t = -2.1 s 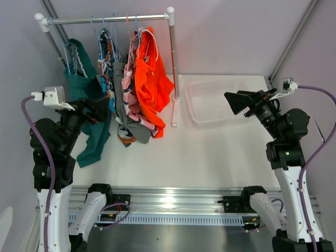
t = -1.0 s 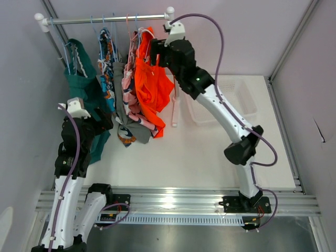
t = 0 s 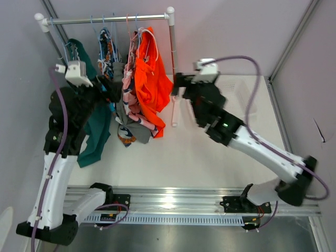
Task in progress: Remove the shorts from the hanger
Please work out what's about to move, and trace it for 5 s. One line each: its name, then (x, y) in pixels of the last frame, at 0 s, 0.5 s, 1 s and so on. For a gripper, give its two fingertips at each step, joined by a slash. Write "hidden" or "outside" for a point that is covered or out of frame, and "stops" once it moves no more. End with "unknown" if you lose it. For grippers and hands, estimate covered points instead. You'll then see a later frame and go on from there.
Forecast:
blue hanger: (142, 50) (142, 50) (142, 50) (142, 50) (144, 50) (148, 50) (150, 45) (146, 54) (142, 54) (139, 52) (127, 55)
robot's left gripper: (102, 83)/(122, 82) (129, 40)/(148, 38) (136, 44)/(155, 42) (136, 47)/(154, 44) (145, 44)/(145, 44) (148, 45)/(148, 45) (148, 43)/(148, 43) (146, 51)/(146, 51) (138, 49)/(138, 49) (136, 45)/(136, 45) (121, 40)/(121, 40)
robot's right gripper: (175, 75)/(199, 74) (224, 106)/(244, 110) (229, 116)/(249, 119) (229, 117)/(251, 120) (229, 117)/(250, 121) (217, 114)/(238, 115) (148, 106)/(168, 99) (129, 115)/(149, 108) (144, 112)/(144, 112) (156, 133)/(156, 133) (155, 134)/(155, 134)

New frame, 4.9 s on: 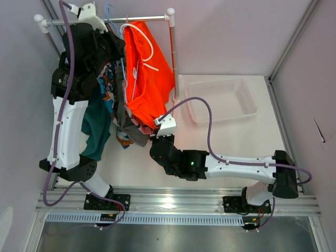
orange shorts: (149, 79) (153, 100) (184, 82) (226, 81) (222, 86) (220, 89) stops
pink patterned shorts: (136, 90) (139, 88) (144, 85) stops
blue hanger: (127, 52) (123, 76) (126, 104) (133, 111) (134, 93) (143, 55) (155, 50) (157, 50) (157, 50) (158, 48) (159, 48)
robot's left gripper: (123, 41)/(123, 41) (124, 55)/(124, 55) (124, 89)/(124, 89) (132, 99)/(132, 99) (133, 82)/(133, 82) (141, 42)/(141, 42) (155, 42)/(155, 42) (147, 47)/(163, 45) (111, 44)/(129, 40) (120, 70)/(135, 68) (115, 69)/(129, 65)
robot's right gripper: (156, 132)/(156, 132) (158, 124)/(158, 124) (197, 34)/(197, 34) outside (223, 50)/(235, 53) (219, 91)/(237, 96) (215, 108)/(233, 110) (209, 112)/(227, 114) (207, 118)/(225, 119) (204, 122)/(222, 122) (205, 123)/(224, 123)

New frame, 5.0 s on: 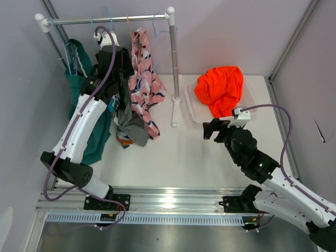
gray shorts: (129, 106) (129, 106) (130, 106) (130, 109) (130, 118) (128, 128) (127, 132) (126, 135) (128, 145) (131, 154) (190, 136)
pink patterned shorts: (145, 85) (145, 85) (146, 85) (147, 86) (147, 91) (147, 99) (147, 99) (147, 102) (147, 107) (149, 116) (153, 106)
blue and orange patterned shorts: (114, 90) (114, 90) (114, 90) (114, 91) (114, 97) (112, 106) (111, 107) (109, 110) (107, 114) (104, 118) (109, 118)
blue hanger: (159, 48) (158, 49) (156, 49) (157, 49) (158, 52) (159, 56) (160, 57) (160, 58) (162, 58) stops
blue hanger: (115, 46) (115, 46) (114, 46) (113, 48) (113, 53) (112, 58) (112, 61) (110, 63) (109, 63) (110, 59) (107, 60)
pink hanger: (134, 51) (134, 51) (135, 51) (135, 51) (136, 54) (136, 59) (136, 59) (136, 60) (135, 60) (134, 60) (138, 59)
robot's left gripper: (114, 68)/(128, 65) (114, 60)/(127, 57) (114, 57)/(125, 53) (122, 58)/(122, 58) (121, 68)/(121, 68) (123, 74)/(123, 74) (122, 79)/(122, 79) (120, 80)/(120, 80) (117, 75)/(117, 75) (118, 69)/(118, 69) (113, 70)/(113, 70)
robot's right gripper: (204, 123)/(223, 123) (202, 123)/(221, 123) (202, 122)/(221, 122) (204, 122)/(223, 122) (205, 121)/(223, 121) (144, 138)/(162, 123) (123, 149)/(142, 135) (119, 138)/(135, 131) (129, 154)/(129, 154) (136, 166)/(136, 165) (204, 101)/(204, 101)

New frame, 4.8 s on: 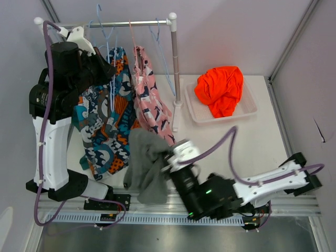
orange shorts: (220, 89) (220, 89) (220, 89) (220, 89) (220, 89) (220, 89) (219, 84) (217, 80) stops
gray shorts: (148, 164) (285, 74) (253, 53) (227, 64) (225, 82) (225, 89) (220, 63) (215, 66) (214, 85) (217, 87) (218, 88)
blue and orange patterned shorts: (107, 118) (115, 118) stops
blue hanger: (108, 59) (104, 63) (113, 71) (116, 72) (117, 72) (117, 72) (118, 72) (118, 72) (116, 59) (120, 58) (127, 58)
white plastic basket: (220, 101) (220, 101) (220, 101) (220, 101) (220, 101) (220, 98) (217, 91) (215, 88) stops
robot's left gripper: (115, 69)/(115, 69) (111, 72)/(111, 72) (118, 80)/(118, 80) (121, 82)/(121, 82) (121, 81)/(121, 81) (122, 80)/(122, 80) (122, 81)/(122, 81) (123, 82)/(123, 82) (121, 68)/(121, 68) (124, 65)/(124, 65) (114, 72)/(128, 67)
robot's right gripper: (162, 140)/(162, 140) (315, 30)/(315, 30) outside (229, 51)/(230, 51) (242, 46)/(242, 46) (225, 54)/(226, 54) outside (221, 62)/(222, 62) (224, 78)/(241, 84) (226, 107)/(243, 111) (225, 114)/(242, 118)

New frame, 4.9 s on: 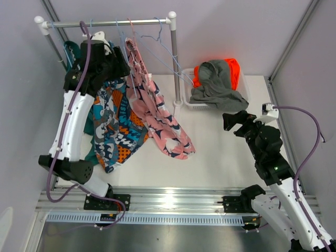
pink patterned shorts: (156, 109) (156, 109) (156, 109) (156, 109) (156, 102) (156, 96) (148, 97) (145, 105) (149, 110) (155, 133) (169, 145)
pink hanger: (140, 57) (140, 57) (140, 57) (140, 57) (142, 50) (143, 45) (132, 50) (124, 57) (123, 79) (119, 83) (130, 62)
robot's left gripper: (116, 73)/(129, 69) (115, 55)/(132, 50) (134, 58)/(148, 54) (139, 58)/(148, 55) (150, 55)/(150, 55) (147, 48)/(147, 48) (136, 54)/(136, 54) (125, 56)/(125, 56) (124, 61)/(124, 61) (118, 81)/(118, 81) (138, 52)/(138, 52)
robot's right gripper: (225, 114)/(242, 118) (226, 115)/(243, 119) (229, 118)/(247, 122) (229, 119)/(247, 123) (222, 120)/(239, 121) (155, 124)/(173, 113) (146, 118)/(147, 117) (145, 157)/(145, 157) (145, 137)/(145, 137) (150, 110)/(150, 110) (193, 123)/(193, 123)

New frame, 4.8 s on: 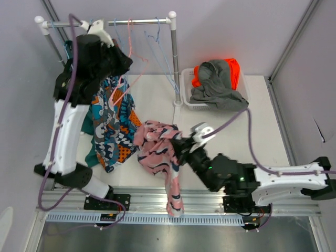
pink patterned shorts: (160, 156) (188, 120) (215, 84) (222, 67) (215, 75) (215, 79) (217, 77) stops
blue and orange patterned shorts: (114, 117) (116, 116) (118, 116) (119, 114) (120, 113) (119, 112) (119, 110) (119, 110) (119, 109) (121, 103) (122, 100)
pink hanger: (130, 64) (130, 58) (131, 52) (134, 55) (137, 57) (138, 57) (137, 57) (137, 57) (137, 57) (138, 57) (142, 56)
blue hanger: (100, 58) (100, 58) (100, 58) (100, 58) (100, 58) (100, 58) (100, 58) (100, 58) (100, 57) (98, 51) (97, 48)
robot's left gripper: (131, 61)/(131, 61) (139, 49)/(139, 49) (136, 48)/(136, 48) (138, 59)/(139, 59) (138, 61)/(140, 60) (125, 57)/(144, 51) (82, 53)/(105, 45) (89, 62)/(106, 56) (100, 58)/(101, 58) (99, 48)/(99, 48) (98, 46)/(98, 46)
robot's right gripper: (170, 136)/(170, 136) (213, 117)/(213, 117) (242, 36)/(242, 36) outside (218, 40)/(232, 44) (225, 64)/(242, 71) (234, 100)/(251, 106) (224, 112)/(241, 117) (224, 113)/(241, 118) (198, 116)/(214, 112) (113, 130)/(131, 116)

